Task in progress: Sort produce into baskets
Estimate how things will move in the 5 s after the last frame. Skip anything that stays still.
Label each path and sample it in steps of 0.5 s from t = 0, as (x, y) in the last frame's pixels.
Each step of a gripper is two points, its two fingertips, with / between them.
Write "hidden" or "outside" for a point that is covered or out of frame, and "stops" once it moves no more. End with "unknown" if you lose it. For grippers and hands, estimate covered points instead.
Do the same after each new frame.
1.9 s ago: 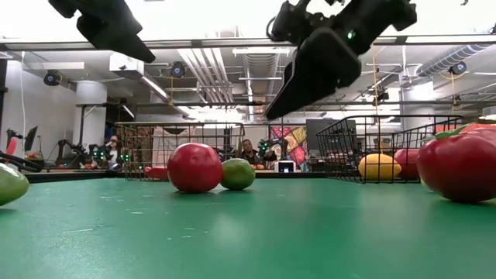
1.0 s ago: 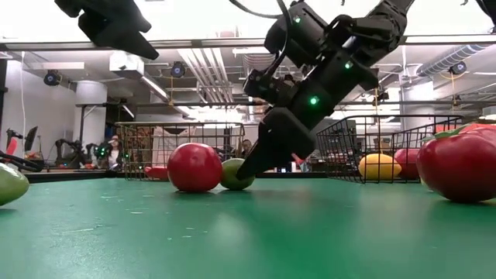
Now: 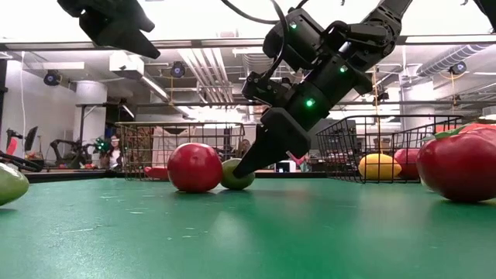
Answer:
green lime: (236, 174) (257, 136) (313, 95) (349, 105) (363, 128) (374, 141) (373, 152) hidden hidden hidden hidden
robot's left gripper: (157, 55)/(152, 30) (154, 58)/(151, 30) (151, 60)/(146, 28) (152, 60)/(147, 28) (152, 60)/(147, 28) (152, 60)/(147, 28) (155, 69)/(152, 40) (155, 69)/(153, 40) (153, 70)/(152, 39) (62, 93)/(53, 27) outside
robot's right gripper: (238, 171)/(240, 167) (253, 143)/(255, 140) (319, 76)/(325, 75) (347, 96)/(357, 98) (368, 131)/(378, 131) (372, 145)/(381, 143) (363, 148)/(373, 146) (362, 153)/(372, 152) (359, 151)/(374, 149) (342, 108)/(357, 111) (333, 87)/(347, 93)

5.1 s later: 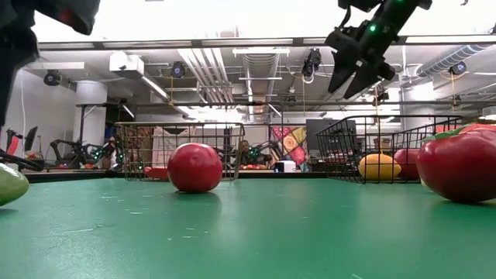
green cucumber: (9, 184) (9, 184) (10, 181) (23, 143) (81, 48) (159, 41) (164, 86) (170, 124) (178, 129) (187, 135) (192, 153)
robot's left gripper: outside outside outside outside (147, 52)/(137, 54) (194, 33)/(190, 39) (201, 95)/(197, 99) (196, 129)/(191, 130) (212, 131)/(208, 132) (212, 136)/(207, 138) (212, 134)/(208, 138)

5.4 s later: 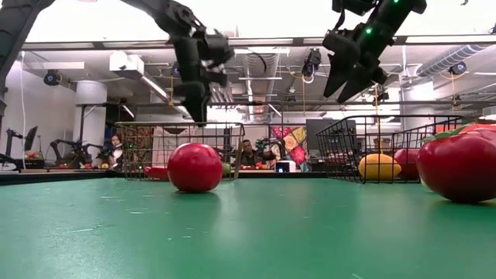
robot's left gripper: (205, 125)/(201, 127) (210, 56)/(209, 53) (183, 31)/(181, 24) (169, 12)/outside (170, 12)/outside (170, 12)/outside (170, 12)/outside (170, 11)/outside (171, 11)/outside (173, 10)/outside outside
robot's right gripper: (327, 92)/(339, 98) (337, 82)/(348, 94) (399, 46)/(409, 72) outside outside outside outside outside outside outside outside

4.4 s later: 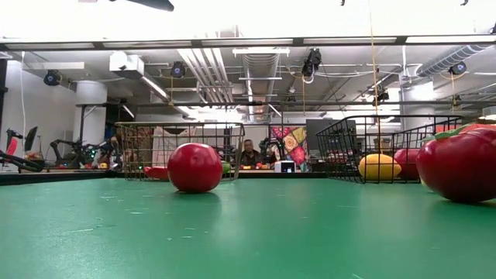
orange carrot: hidden hidden (358, 6) (265, 11) (237, 18) (221, 22) (206, 26) (190, 55) (183, 111) (186, 133) hidden
robot's left gripper: (172, 10)/outside outside outside outside outside outside outside (198, 43)/(201, 41) (193, 112)/(192, 113) (199, 133)/(198, 134) (200, 135)/(198, 137)

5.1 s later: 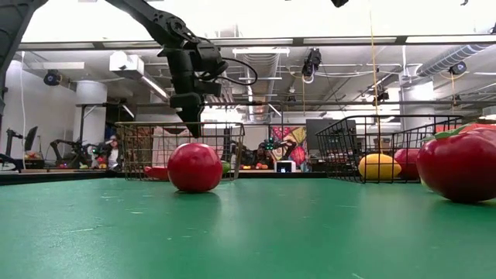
red apple with green leaf: (462, 166) (462, 166) (462, 166) (462, 166) (462, 166) (462, 166) (462, 166) (465, 167) (396, 95) (364, 77) (356, 94)
robot's left gripper: (199, 135)/(198, 137) (216, 84)/(216, 80) (208, 18)/(207, 8) (188, 13)/outside (190, 19)/(191, 7) (190, 19)/(192, 7) (190, 19)/(192, 7) (190, 19)/(192, 7) (191, 20)/(193, 7) (189, 9)/outside (171, 4)/outside
robot's right gripper: outside outside/(302, 20) outside/(321, 9) (442, 13)/(402, 44) (491, 45)/(438, 76) outside/(441, 115) outside/(435, 135) outside/(441, 173) (465, 133)/(414, 140) (308, 60)/(305, 72) (315, 93)/(325, 95)

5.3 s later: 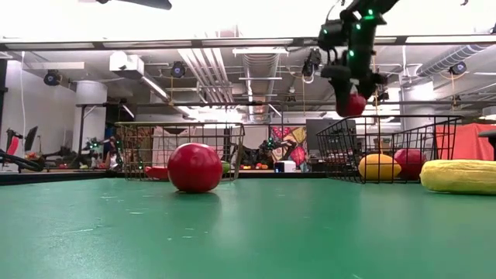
red apple with green leaf: (351, 105) (353, 136) (353, 146) (351, 155) (349, 164) stops
robot's left gripper: (170, 6)/outside (170, 7)/outside (170, 6)/outside (170, 7)/outside (170, 7)/outside (170, 7)/outside (170, 7)/outside (170, 7)/outside (169, 8)/outside (167, 16)/(171, 4) (168, 20)/(170, 6)
robot's right gripper: (342, 106)/(359, 106) (343, 135)/(361, 137) (342, 144)/(360, 145) (341, 144)/(360, 145) (339, 143)/(359, 145) (326, 96)/(344, 103) (365, 55)/(369, 77) outside outside outside outside/(494, 181)

